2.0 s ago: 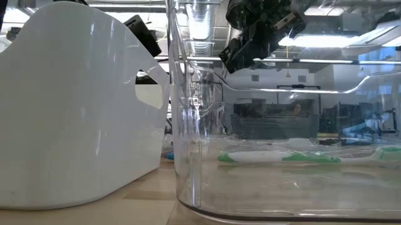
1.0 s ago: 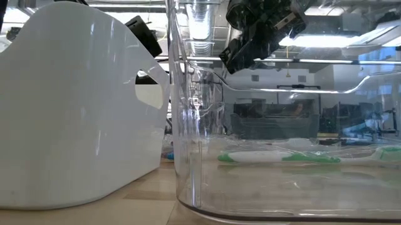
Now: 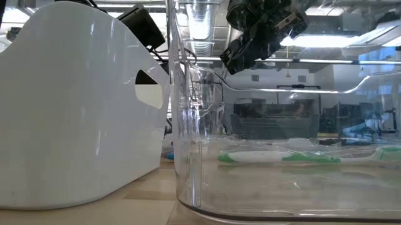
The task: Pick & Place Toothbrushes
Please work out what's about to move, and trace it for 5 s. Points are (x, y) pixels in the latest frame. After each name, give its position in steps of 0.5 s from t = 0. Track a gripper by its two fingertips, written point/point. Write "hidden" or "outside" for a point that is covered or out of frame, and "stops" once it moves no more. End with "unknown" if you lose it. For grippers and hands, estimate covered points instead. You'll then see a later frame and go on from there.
green and white toothbrush in plastic wrapper: hidden hidden hidden hidden hidden hidden hidden hidden hidden (150, 100) (153, 63)
robot's left gripper: (162, 137)/(162, 137) (163, 137)/(159, 140) (164, 136)/(160, 139) (166, 135)/(161, 138) (166, 135)/(162, 139) (167, 135)/(161, 140) (168, 135)/(163, 139) (166, 144)/(160, 148) (163, 145)/(163, 145) (166, 122)/(166, 122) (172, 67)/(172, 67)

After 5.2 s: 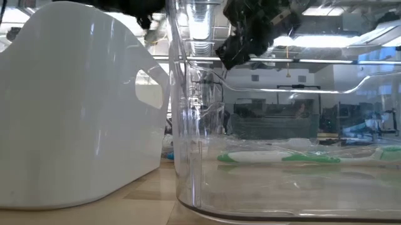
green and white toothbrush in plastic wrapper: (154, 39) (151, 22) (152, 20) (147, 11) (144, 3) (147, 0) (148, 0) hidden hidden hidden hidden
robot's left gripper: (176, 6)/(176, 5) outside outside outside outside outside outside outside outside outside outside
robot's right gripper: (230, 56)/(223, 61) (226, 37)/(218, 41) (228, 34)/(219, 39) (223, 12)/(214, 18) outside outside outside outside outside outside outside

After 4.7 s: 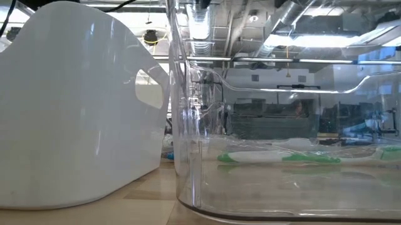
green and white toothbrush in plastic wrapper: hidden hidden (165, 0) (166, 0) (167, 0) (166, 0) (166, 0) (167, 0) (171, 0) (174, 0) (177, 0)
robot's right gripper: outside outside outside/(162, 2) outside/(163, 4) outside/(162, 2) outside/(162, 2) outside/(162, 1) outside outside outside outside

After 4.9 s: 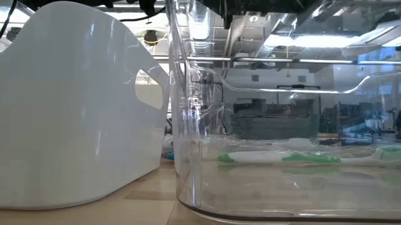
green and white toothbrush in plastic wrapper: (177, 0) (177, 0) (177, 0) (177, 0) (177, 0) (178, 0) (178, 0) (182, 4) (183, 7) (184, 10) (181, 12)
robot's left gripper: outside outside outside outside outside outside outside outside outside outside (194, 6)/(193, 4)
robot's right gripper: outside outside/(187, 2) outside outside outside/(187, 2) outside/(182, 1) outside/(181, 2) (181, 3)/(181, 6) (181, 11)/(181, 14) (181, 15)/(182, 19) (183, 39)/(185, 43)

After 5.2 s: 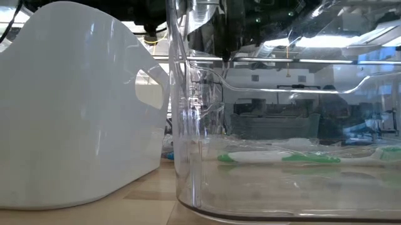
green and white toothbrush in plastic wrapper: (180, 13) (172, 15) (168, 25) (168, 27) (179, 36) (183, 40) (182, 54) (181, 74) (187, 84) stops
robot's left gripper: (190, 5)/(190, 3) (176, 4)/(176, 2) (175, 21)/(175, 20) (170, 30)/(170, 28) (167, 56)/(166, 55) (163, 59)/(162, 58) (157, 67)/(156, 65) (161, 92)/(160, 91) (167, 94)/(165, 93) (168, 94)/(167, 93) (171, 92)/(170, 91)
robot's right gripper: (184, 40)/(185, 46) (184, 53)/(188, 63) (191, 65)/(194, 73) (205, 69)/(206, 75) (213, 67)/(214, 71) (208, 52)/(210, 55) (204, 42)/(206, 44) (200, 28)/(201, 32) (205, 38)/(205, 41) (206, 44)/(206, 47) (194, 68)/(193, 68)

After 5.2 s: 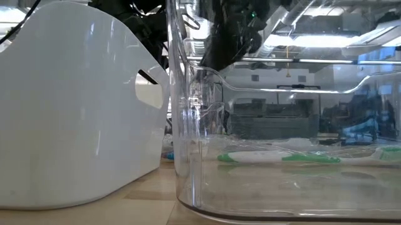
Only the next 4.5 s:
green and white toothbrush in plastic wrapper: (187, 83) (187, 83) (187, 83) (187, 83) (187, 83) (187, 83) hidden hidden hidden (276, 18)
robot's left gripper: (171, 92)/(170, 91) (171, 92)/(170, 91) (171, 92)/(170, 91) (171, 92)/(170, 91) (171, 92)/(170, 92) (172, 92)/(171, 91) (173, 92)/(171, 91) (162, 53)/(160, 50) (149, 25)/(147, 22) (151, 13)/(149, 9)
robot's right gripper: (194, 80)/(193, 79) (195, 76)/(193, 76) (191, 73)/(190, 73) (195, 78)/(195, 78) (195, 78)/(195, 78) (197, 80)/(197, 80) (206, 87)/(206, 87) (225, 67)/(224, 67) outside outside

